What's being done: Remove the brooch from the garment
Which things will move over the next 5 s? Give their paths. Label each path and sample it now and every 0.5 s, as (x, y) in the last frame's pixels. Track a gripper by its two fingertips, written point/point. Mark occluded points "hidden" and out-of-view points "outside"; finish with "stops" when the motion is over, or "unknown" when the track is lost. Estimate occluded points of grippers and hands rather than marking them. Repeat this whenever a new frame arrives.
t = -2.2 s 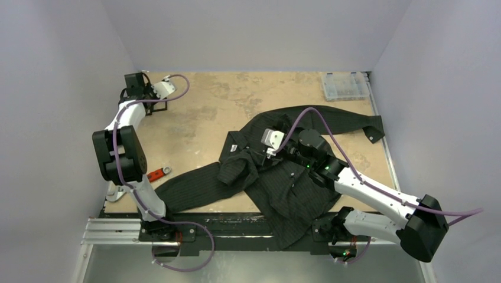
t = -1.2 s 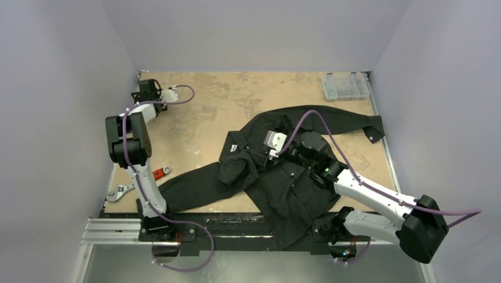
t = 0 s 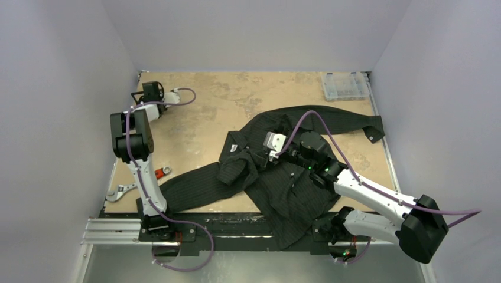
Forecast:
dark pinstriped shirt: (277, 170) (277, 170) (277, 170) (277, 170) (277, 170) (277, 169) (276, 166) (272, 158) (266, 154) (269, 158) (269, 158)
orange leaf-shaped brooch: hidden hidden hidden hidden hidden hidden hidden hidden (227, 117) (241, 126) (243, 127)
robot's left gripper: (143, 104)/(143, 105) (142, 103)/(144, 107) (146, 103)/(150, 112) (150, 100)/(156, 113) (207, 124)/(220, 131) (214, 164)/(231, 162) (233, 153)/(234, 152) (213, 107)/(215, 107) (216, 123)/(225, 123) (204, 164)/(212, 164) (230, 99)/(236, 106)
robot's right gripper: (253, 153)/(262, 129) (253, 154)/(262, 130) (253, 154)/(262, 130) (253, 153)/(263, 130) (268, 133)/(283, 117) (266, 147)/(277, 133) (269, 150)/(278, 138) (270, 146)/(278, 135) (280, 149)/(284, 142) (301, 159)/(304, 152) (278, 125)/(282, 119)

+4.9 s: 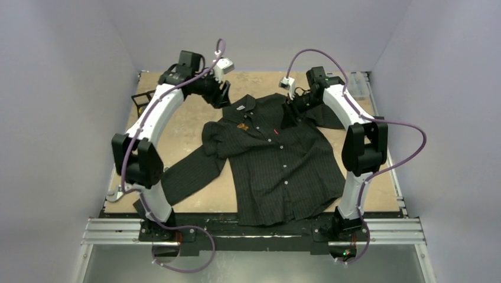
orange leaf-shaped brooch: (243, 127) (243, 127) (243, 127) (243, 127) (243, 127) (244, 125) (247, 108) (250, 103) (252, 104) (256, 109) (258, 115)
robot's left gripper: (223, 98)/(230, 105) (238, 112)/(243, 119) (242, 115)/(247, 122) (240, 121)/(243, 125) (241, 123)/(243, 127) (243, 127)/(243, 128) (239, 105)/(239, 105) (248, 101)/(248, 102) (249, 103)/(250, 104) (253, 110)/(254, 110) (255, 114)/(255, 115)
robot's right gripper: (281, 128)/(284, 121) (274, 119)/(279, 114) (276, 119)/(282, 113) (280, 116)/(286, 110) (280, 115)/(286, 109) (283, 116)/(289, 110) (281, 119)/(286, 115) (264, 112)/(268, 109) (263, 112)/(265, 107) (262, 112)/(263, 106) (261, 116)/(261, 111)

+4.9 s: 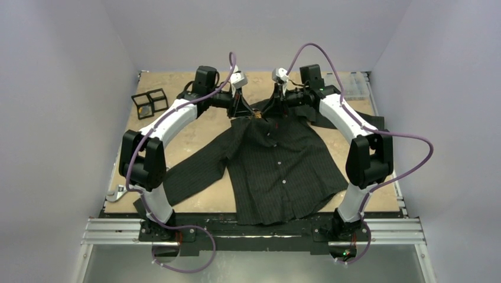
orange leaf-shaped brooch: (258, 115) (258, 117) (259, 118) (259, 117) (259, 116) (259, 115) (259, 114) (260, 115) (259, 115) (251, 112) (246, 112)
robot's left gripper: (255, 113)/(255, 114) (256, 115)/(256, 116) (256, 116)/(256, 117) (255, 111)/(257, 119) (258, 112)/(259, 119) (257, 112)/(258, 118) (258, 113)/(259, 116) (259, 113)/(261, 119) (245, 106)/(248, 113) (243, 120)/(245, 124) (248, 123)/(249, 126)
robot's right gripper: (261, 116)/(262, 111) (260, 116)/(260, 113) (259, 115)/(259, 115) (259, 114)/(259, 114) (258, 113)/(258, 113) (259, 111)/(259, 111) (259, 111)/(259, 111) (259, 112)/(259, 112) (263, 111)/(263, 111) (254, 108)/(254, 108) (249, 109)/(249, 109)

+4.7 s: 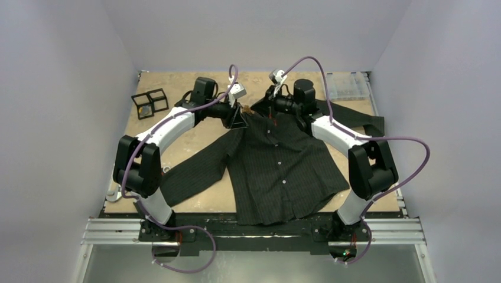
orange leaf-shaped brooch: (247, 110) (245, 113) (241, 109) (241, 101) (243, 105) (246, 120) (245, 119) stops
robot's left gripper: (247, 122)/(248, 125) (247, 125)/(248, 126) (247, 133)/(248, 136) (220, 106)/(227, 120) (213, 100)/(223, 116) (232, 115)/(239, 128) (243, 117)/(248, 125) (245, 119)/(248, 123) (246, 118)/(249, 123) (246, 116)/(250, 123) (243, 114)/(248, 121)
robot's right gripper: (251, 107)/(251, 107) (247, 110)/(247, 110) (241, 109)/(241, 109) (248, 91)/(248, 91) (251, 102)/(251, 102) (250, 113)/(250, 113) stops

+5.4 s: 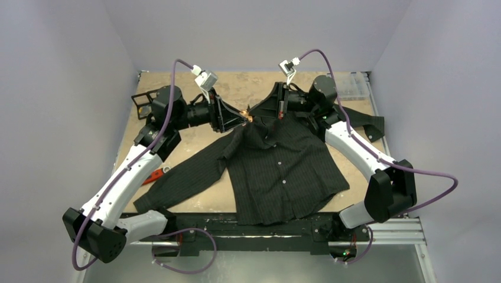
orange leaf-shaped brooch: (247, 116) (247, 116) (247, 117) (247, 117) (246, 116) (246, 115) (246, 99) (251, 95) (250, 99) (247, 106) (248, 104)
robot's left gripper: (243, 113)/(247, 118) (244, 113)/(247, 117) (244, 113)/(247, 116) (244, 112)/(246, 114) (243, 113)/(246, 115) (242, 112)/(248, 118) (215, 88)/(223, 96) (220, 101)/(226, 108) (232, 101)/(237, 115) (247, 102)/(248, 107) (244, 99)/(245, 101)
robot's right gripper: (249, 112)/(249, 112) (249, 112)/(249, 112) (248, 112)/(248, 112) (248, 111)/(248, 111) (248, 111)/(248, 111) (247, 112)/(247, 112) (252, 96)/(252, 96) (260, 91)/(260, 91) (257, 98)/(257, 98) (253, 105)/(253, 105) (250, 122)/(258, 93)

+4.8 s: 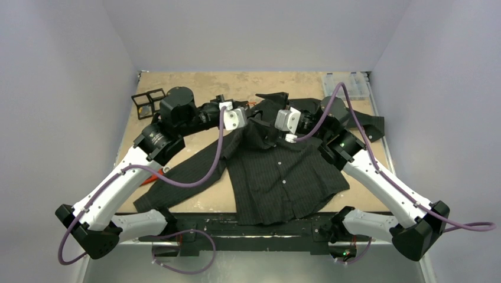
orange leaf-shaped brooch: (250, 105) (244, 102) (247, 97) (250, 103) (253, 109) (254, 112) (255, 113) (256, 91) (254, 82) hidden hidden
robot's left gripper: (248, 102)/(248, 104) (241, 102)/(241, 103) (244, 99)/(244, 99) (247, 102)/(248, 103) (252, 110)/(252, 111) (253, 112)/(253, 113) (252, 110)/(252, 113) (234, 102)/(236, 121) (207, 66)/(231, 77) (231, 78)/(251, 86) (233, 81)/(252, 88)
robot's right gripper: (250, 118)/(256, 94) (264, 93)/(274, 74) (256, 97)/(255, 94) (257, 97)/(255, 95) (255, 98)/(254, 97) (253, 102)/(252, 101) (252, 101)/(252, 101) (257, 80)/(257, 80) (261, 66)/(261, 66) (253, 74)/(253, 74) (249, 77)/(249, 77)

